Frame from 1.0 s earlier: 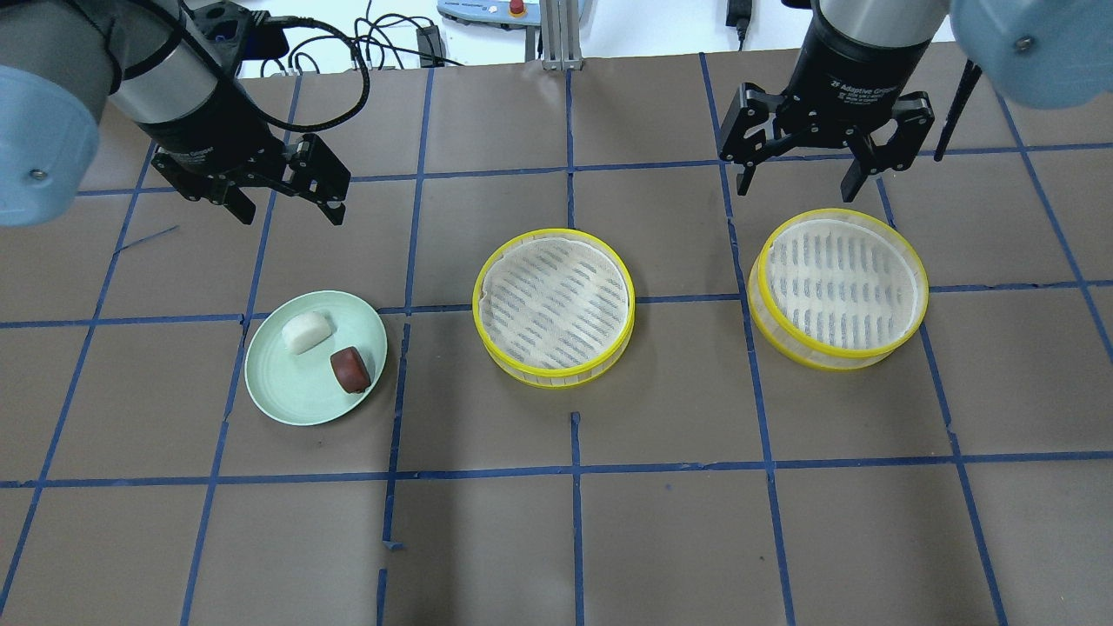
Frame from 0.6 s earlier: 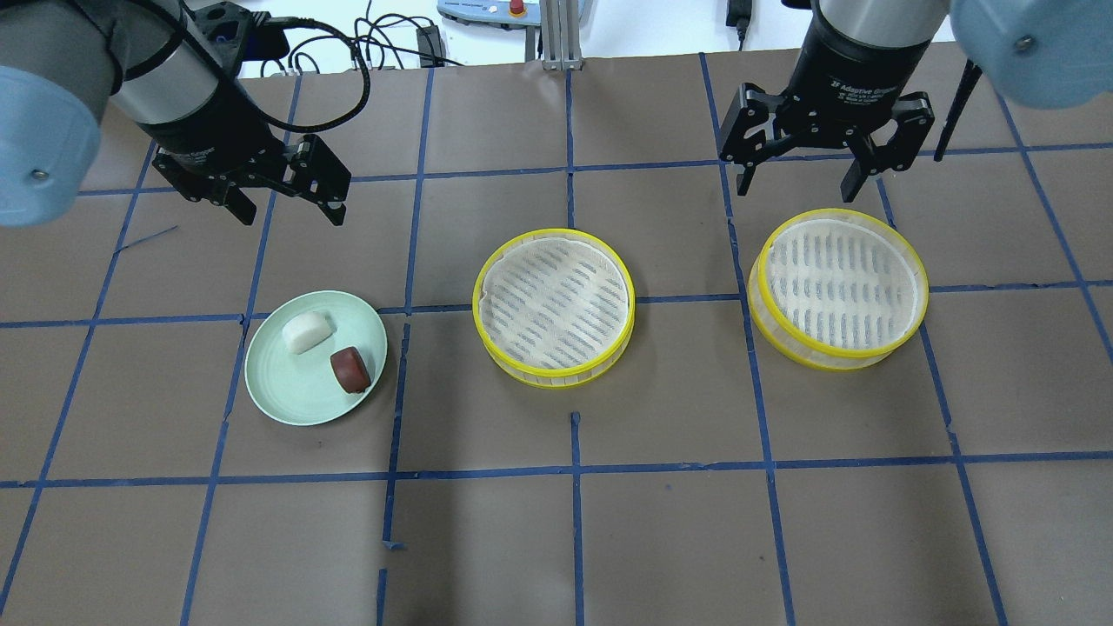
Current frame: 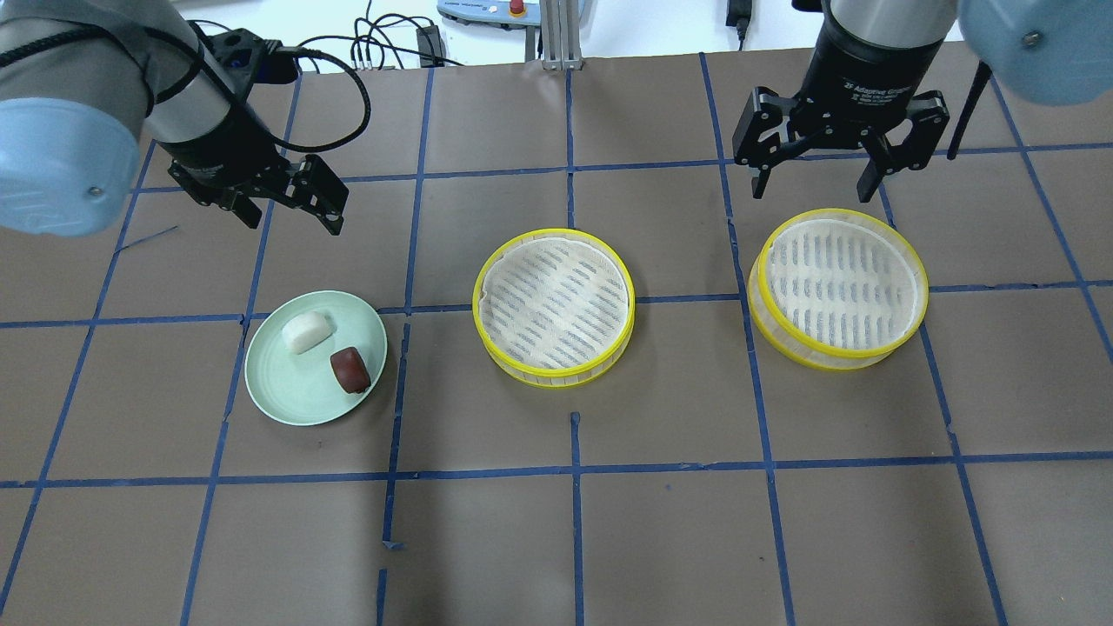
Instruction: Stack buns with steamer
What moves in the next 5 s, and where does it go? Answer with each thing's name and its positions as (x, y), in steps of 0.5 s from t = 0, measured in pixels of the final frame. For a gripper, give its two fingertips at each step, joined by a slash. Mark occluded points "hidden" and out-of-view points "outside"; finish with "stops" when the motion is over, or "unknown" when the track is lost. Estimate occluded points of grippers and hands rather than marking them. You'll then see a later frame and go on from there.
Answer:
white bun: (306, 332) (306, 332) (306, 332) (301, 331) (301, 283) (385, 245) (472, 253) (548, 283) (595, 301) (595, 301) hidden
yellow-rimmed steamer tray: (838, 289) (838, 289) (838, 289) (838, 289) (838, 289) (838, 289) (843, 286) (851, 282) (848, 264) (720, 243) (610, 258)
robot's left gripper: (262, 222)/(337, 227) (283, 266)/(347, 272) (267, 318)/(328, 324) (280, 334)/(321, 337) (297, 292)/(303, 292) (355, 236)/(362, 237) (492, 251)/(498, 250) (507, 271)/(547, 264) (428, 255)/(491, 252) (337, 309)/(398, 310) (305, 372)/(361, 371)
robot's right gripper: (760, 191)/(857, 196) (818, 181)/(916, 183) (966, 173)/(1063, 173) (1025, 189)/outside (959, 236)/(1037, 234) (911, 269)/(976, 266) (904, 278)/(949, 276) (921, 278)/(930, 277) (929, 254)/(935, 253) (801, 228)/(807, 228) (682, 249)/(688, 249)

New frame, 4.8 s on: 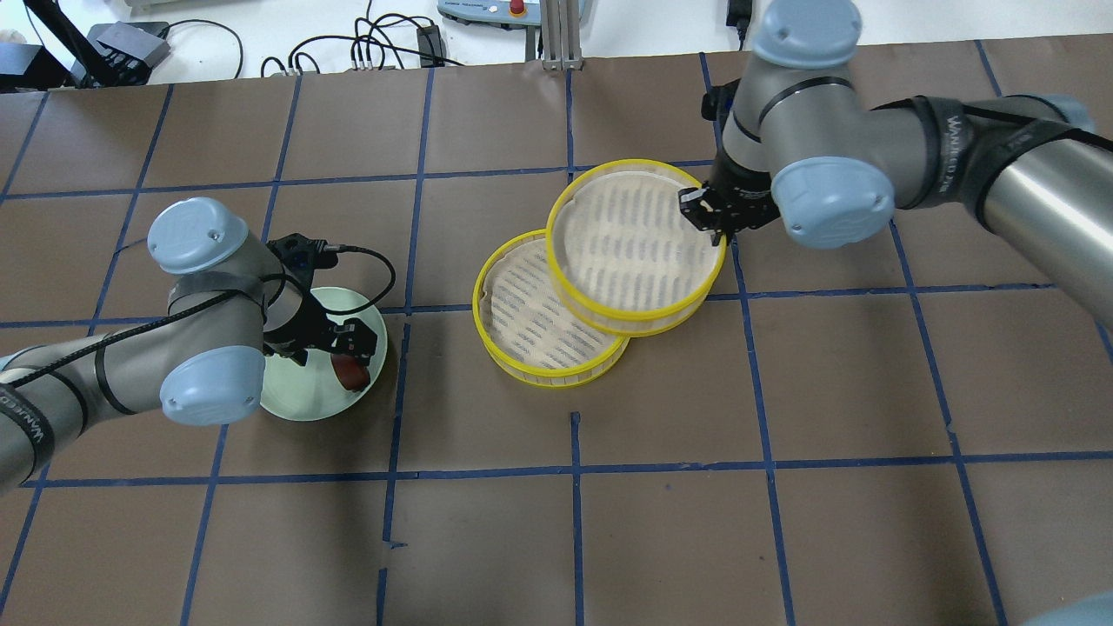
brown bun: (350, 369) (336, 369) (324, 318) (329, 269) (403, 258) (478, 247) (554, 258) (612, 279) (612, 290) stops
yellow-rimmed steamer tray: (635, 245) (576, 275) (560, 283) (551, 287) stops
robot's left gripper: (309, 355)/(368, 355) (311, 369)/(351, 368) (311, 312)/(318, 312) (322, 255)/(330, 255) (409, 242)/(416, 242) (482, 236)/(488, 236) (492, 237)/(527, 234) (448, 229)/(521, 226) (314, 212)/(394, 217) (223, 210)/(310, 210) (228, 225)/(314, 224)
robot's right gripper: (720, 238)/(726, 238) (657, 264)/(663, 264) (638, 275)/(644, 274) (633, 279)/(639, 279) (619, 266)/(665, 263) (687, 214)/(768, 218) (740, 211)/(832, 218) (750, 215)/(845, 214) stops

